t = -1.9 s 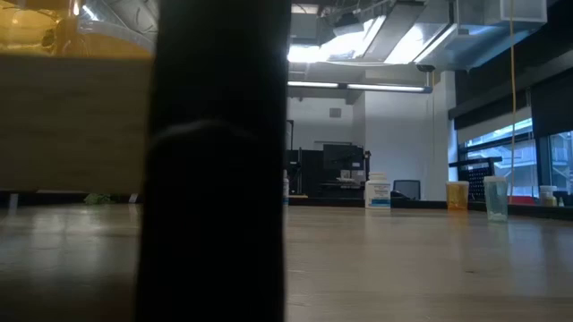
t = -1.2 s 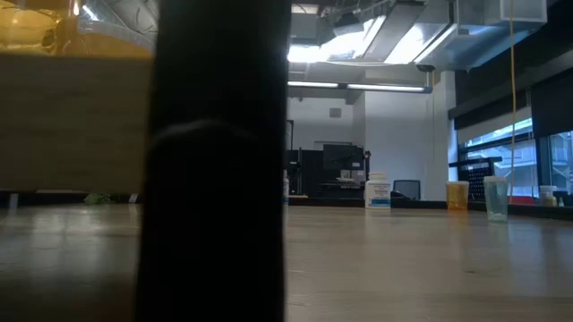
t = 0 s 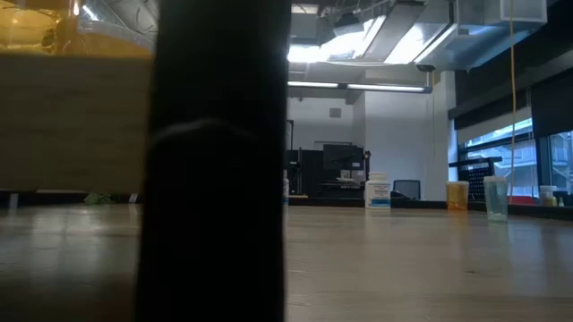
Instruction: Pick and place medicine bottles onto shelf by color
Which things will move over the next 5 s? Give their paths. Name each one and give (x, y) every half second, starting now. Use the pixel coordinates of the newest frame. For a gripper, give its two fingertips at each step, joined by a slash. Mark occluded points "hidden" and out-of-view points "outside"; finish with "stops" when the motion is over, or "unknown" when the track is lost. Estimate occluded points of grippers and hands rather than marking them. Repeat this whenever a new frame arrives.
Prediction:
light blue pill bottle: (496, 199) (496, 199) (496, 199) (496, 199) (496, 199) (496, 199) (496, 199) (498, 201) (509, 209) (515, 213) (515, 213)
left gripper: outside outside outside (81, 19)/(88, 19) (93, 22)/(100, 22) (114, 28)/(121, 27) (131, 32)/(137, 30) stops
right gripper: outside outside outside outside outside outside (480, 136)/(499, 135) (480, 167)/(501, 165) (483, 177)/(502, 176) (493, 179)/(505, 179) (519, 191)/(527, 194)

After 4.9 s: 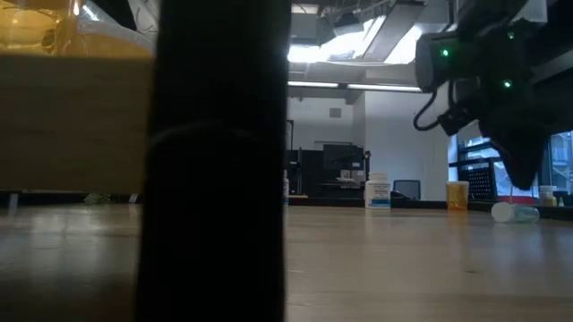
light blue pill bottle: (515, 213) (515, 213) (525, 213) (520, 214) (467, 209) (366, 158) (316, 87) (309, 67) stops
left gripper: (131, 32)/(137, 30) (131, 32)/(137, 30) (131, 32)/(137, 30) (131, 32)/(137, 30) (131, 32)/(137, 30) (138, 30)/(144, 27) outside outside outside (264, 34)/(276, 27) (264, 34)/(276, 27)
right gripper: (519, 188)/(526, 191) (517, 204)/(532, 209) (519, 216)/(538, 224) (519, 219)/(524, 224) (466, 214)/(466, 218) (364, 157)/(358, 161) (312, 85)/(305, 87) (306, 66)/(299, 65) stops

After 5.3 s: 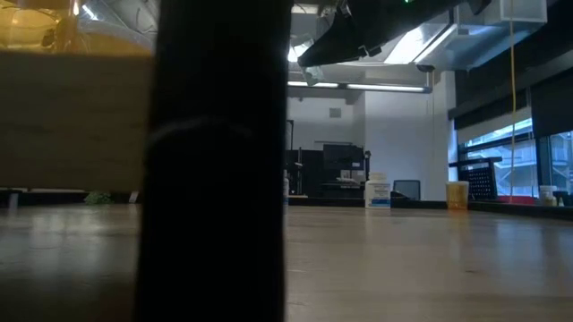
left gripper: (265, 34)/(277, 27) (267, 34)/(278, 27) (273, 32)/(284, 24) (281, 34)/(293, 27) (288, 40)/(300, 37) (288, 42)/(302, 38) (289, 42)/(302, 38) (292, 45)/(305, 41) (301, 53)/(314, 50) (300, 49)/(311, 43) (299, 49)/(310, 44)

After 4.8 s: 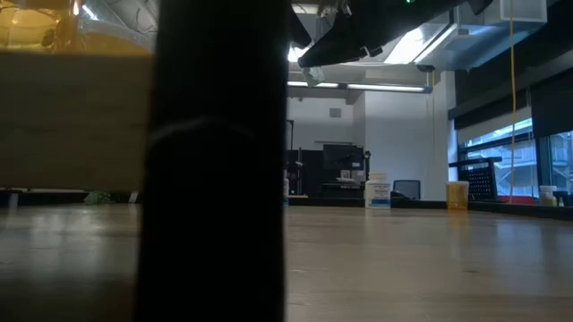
left gripper: (299, 48)/(311, 43) (298, 49)/(309, 44) (296, 50)/(307, 46) (260, 44)/(271, 41) (190, 22)/(202, 19) (121, 4)/(131, 2) outside outside outside outside outside
right gripper: (306, 65)/(298, 63) (305, 66)/(297, 64) (307, 67)/(296, 62) (311, 76)/(303, 72) (318, 75)/(312, 71) (319, 52)/(312, 47) (312, 11)/(302, 6) outside outside outside outside

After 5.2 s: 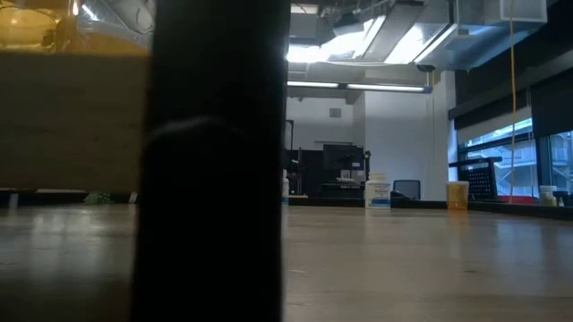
wooden shelf with black legs: (142, 133) (143, 133) (144, 133) (143, 133) (142, 133) (141, 133) (152, 132) (152, 132) (152, 132) (151, 132) (173, 131)

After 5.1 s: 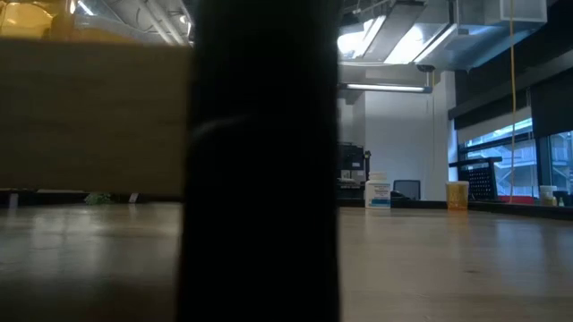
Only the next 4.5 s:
left gripper: outside outside outside outside outside outside (79, 17)/(90, 15) (86, 20)/(99, 14) (101, 25)/(115, 20) (106, 29)/(118, 24)
right gripper: outside outside outside outside outside outside (300, 36)/(309, 38) (293, 58)/(302, 60) (289, 73)/(298, 75) (286, 85)/(295, 87)

